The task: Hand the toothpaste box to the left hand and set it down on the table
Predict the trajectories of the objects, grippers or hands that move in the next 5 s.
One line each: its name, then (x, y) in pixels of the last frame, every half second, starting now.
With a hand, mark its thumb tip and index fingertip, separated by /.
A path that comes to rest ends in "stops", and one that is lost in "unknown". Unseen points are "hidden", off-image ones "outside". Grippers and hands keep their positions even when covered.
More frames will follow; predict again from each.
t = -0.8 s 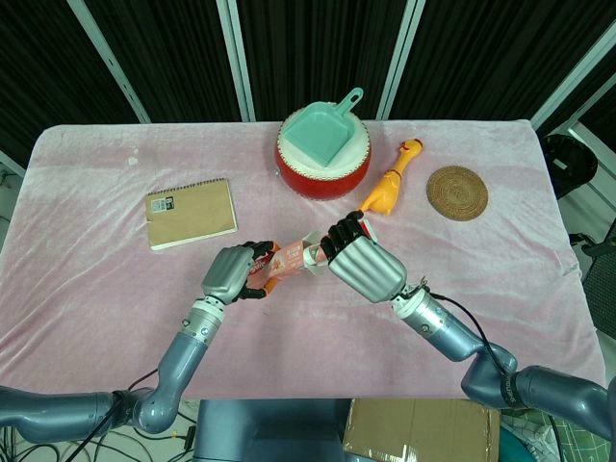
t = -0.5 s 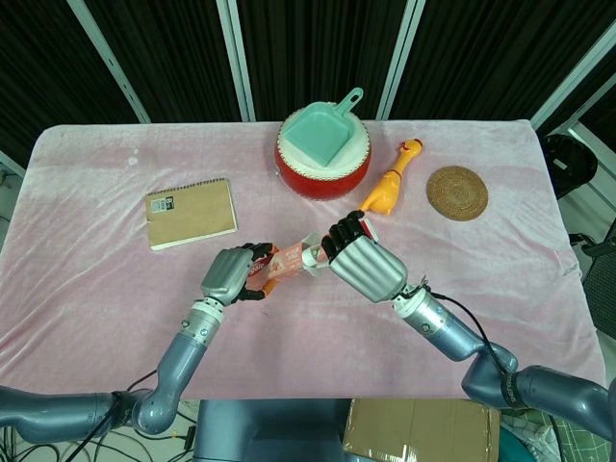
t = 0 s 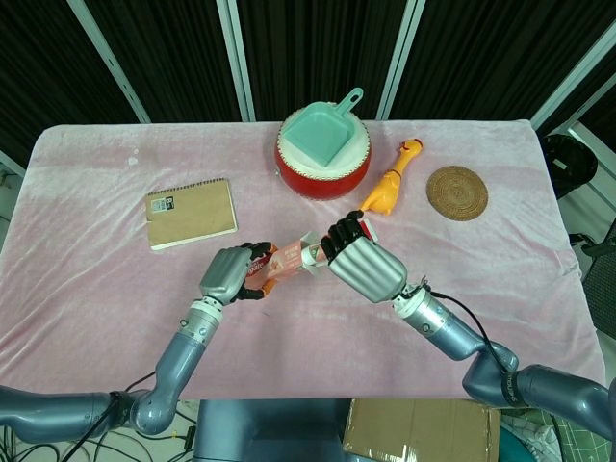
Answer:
pink Colgate toothpaste box: (271, 266) (273, 269) (275, 271) (279, 269) (284, 266) (282, 255) (272, 244) (255, 254) (235, 276) (234, 285) (234, 285)
left robot hand: (275, 279)/(276, 249) (276, 282)/(278, 252) (279, 284)/(280, 254) (283, 283)/(283, 252) (289, 278)/(290, 247) (285, 268)/(284, 238) (274, 259)/(270, 228) (252, 269)/(253, 238) (227, 291)/(232, 256) (208, 300)/(212, 247) (186, 297)/(186, 232)
right robot hand: (337, 241)/(326, 250) (339, 242)/(328, 250) (339, 241)/(328, 249) (338, 242)/(327, 249) (328, 252)/(312, 236) (337, 247)/(321, 207) (370, 228)/(357, 176) (418, 216)/(404, 162) (430, 233)/(415, 176) (451, 266)/(441, 203) (471, 296)/(471, 232)

